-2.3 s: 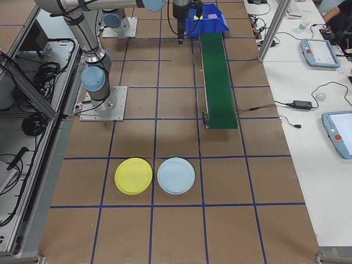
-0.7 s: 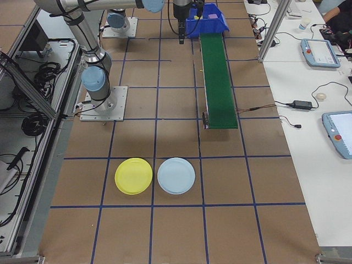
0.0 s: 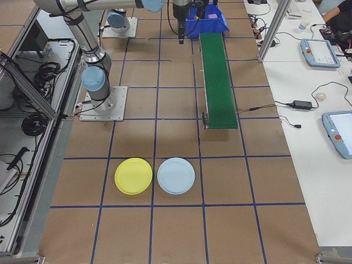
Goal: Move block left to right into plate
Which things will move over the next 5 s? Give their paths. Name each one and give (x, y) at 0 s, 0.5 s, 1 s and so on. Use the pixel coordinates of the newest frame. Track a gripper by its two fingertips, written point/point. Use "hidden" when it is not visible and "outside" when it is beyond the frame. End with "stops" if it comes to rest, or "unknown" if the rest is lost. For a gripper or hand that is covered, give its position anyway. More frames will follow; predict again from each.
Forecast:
yellow block: (198, 18) (201, 13) (204, 7) (208, 7) (212, 20) (212, 32) (213, 37) (213, 40) (214, 43) (214, 46) (215, 49)
robot's left gripper: (202, 18)/(202, 23) (203, 21)/(203, 24) (207, 8)/(207, 11) (213, 2)/(213, 6) (217, 19)/(218, 23) (217, 27)/(219, 34) (215, 24)/(216, 31) (211, 4)/(213, 11) (214, 6)/(216, 12) (213, 16)/(215, 22) (213, 21)/(214, 22)
robot's right gripper: (182, 33)/(182, 44) (182, 33)/(182, 44) (182, 33)/(182, 44) (182, 33)/(182, 44) (182, 33)/(182, 44) (182, 33)/(182, 44) (182, 33)/(182, 44) (182, 33)/(182, 44) (182, 33)/(182, 44) (188, 36)/(189, 47) (202, 42)/(203, 55)

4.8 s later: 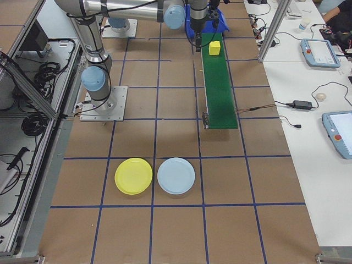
yellow block: (215, 48) (215, 51) (215, 55) (216, 59) (216, 63) (217, 65) (215, 80) (211, 107) (206, 134) (168, 151) (134, 167)
purple block: (212, 18) (212, 12) (211, 7) hidden hidden hidden hidden hidden (213, 39) (213, 42) (214, 45)
robot's left gripper: (213, 21)/(214, 23) (214, 16)/(215, 18) (210, 9)/(211, 11) (206, 21)/(206, 23) (210, 32)/(210, 34) (211, 33)/(211, 35) (211, 31)/(212, 38) (212, 23)/(213, 31) outside/(201, 4) outside outside
robot's right gripper: (197, 40)/(198, 52) (208, 45)/(208, 58) (216, 49)/(215, 62) (219, 52)/(217, 65) (219, 53)/(217, 66) (216, 57)/(215, 68) (214, 68)/(214, 69) (218, 92)/(219, 94) (199, 136)/(200, 137) (156, 157)/(156, 158) (128, 160)/(129, 172)

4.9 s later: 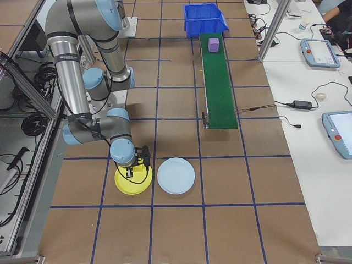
purple block: (214, 45) (214, 48) (215, 51) (215, 55) (216, 58) (217, 62) (217, 66) (218, 70) (219, 74) (220, 78) (222, 82)
robot's right gripper: (129, 162)/(130, 170) (128, 160)/(130, 179) (145, 152)/(149, 169) (185, 110)/(189, 125) (199, 81)/(200, 95) (207, 75)/(206, 88) (211, 71)/(209, 84) (217, 68)/(215, 81) (219, 67)/(217, 80) (217, 69)/(216, 77) (215, 85)/(216, 87)

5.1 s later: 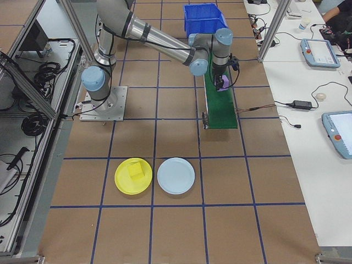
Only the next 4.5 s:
purple block: (222, 83) (202, 114) (181, 146) (167, 169) (171, 170) (175, 171) stops
robot's right gripper: (217, 86)/(217, 88) (209, 114)/(210, 115) (166, 162)/(167, 165) (159, 167)/(164, 183) (168, 165)/(173, 180) (177, 142)/(183, 158) (186, 99)/(189, 114) (181, 55)/(179, 66) (177, 38)/(174, 48) (179, 43)/(178, 53)

